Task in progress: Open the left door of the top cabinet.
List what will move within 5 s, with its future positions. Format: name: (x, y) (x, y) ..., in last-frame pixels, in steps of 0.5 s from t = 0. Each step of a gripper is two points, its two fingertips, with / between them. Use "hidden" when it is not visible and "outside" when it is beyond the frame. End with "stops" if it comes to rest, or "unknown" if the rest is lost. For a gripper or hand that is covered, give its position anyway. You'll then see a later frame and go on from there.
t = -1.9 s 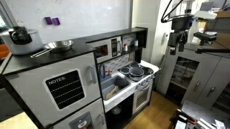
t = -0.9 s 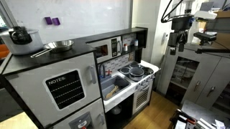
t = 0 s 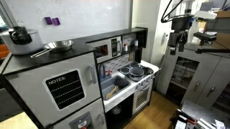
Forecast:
gripper: (180, 51)/(173, 54) (179, 51)/(171, 54) (171, 50)/(163, 51) (165, 51)/(155, 49) (162, 53)/(151, 47) (156, 54)/(145, 46) (151, 53)/(142, 44) (151, 53)/(141, 44) (151, 53)/(141, 44) (150, 53)/(141, 44) (145, 50)/(138, 40)

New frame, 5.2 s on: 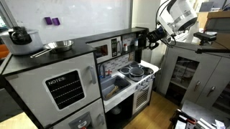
gripper: (143, 50)/(137, 40) (140, 49)/(135, 40) (136, 49)/(132, 41) (130, 50)/(126, 42) (126, 54)/(123, 46) (126, 54)/(123, 46) (126, 54)/(122, 46) (125, 54)/(121, 46) (122, 54)/(119, 46) (123, 54)/(119, 47) (124, 58)/(120, 50)

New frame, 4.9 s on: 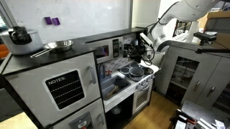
gripper: (123, 57)/(120, 50) (125, 59)/(122, 52) (131, 59)/(128, 52) (135, 58)/(133, 51) (136, 53)/(134, 46) (132, 50)/(131, 43) (131, 50)/(129, 42) (131, 51)/(129, 43) (130, 51)/(128, 44) (130, 50)/(127, 43) (128, 49)/(125, 43)

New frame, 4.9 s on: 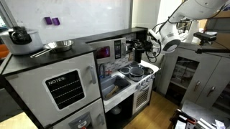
grey toy microwave door: (108, 51) (108, 51) (109, 52) (109, 53) (110, 53) (110, 54) (110, 56) (110, 57) (109, 59) (108, 61) (106, 62)
gripper: (129, 49)/(126, 43) (124, 50)/(120, 43) (126, 52)/(120, 47) (129, 54)/(121, 48) (130, 54)/(121, 49) (129, 55)/(119, 50) (132, 61)/(121, 56) (134, 63)/(121, 58) (133, 63)/(119, 57) (129, 66)/(115, 59) (126, 67)/(112, 61)

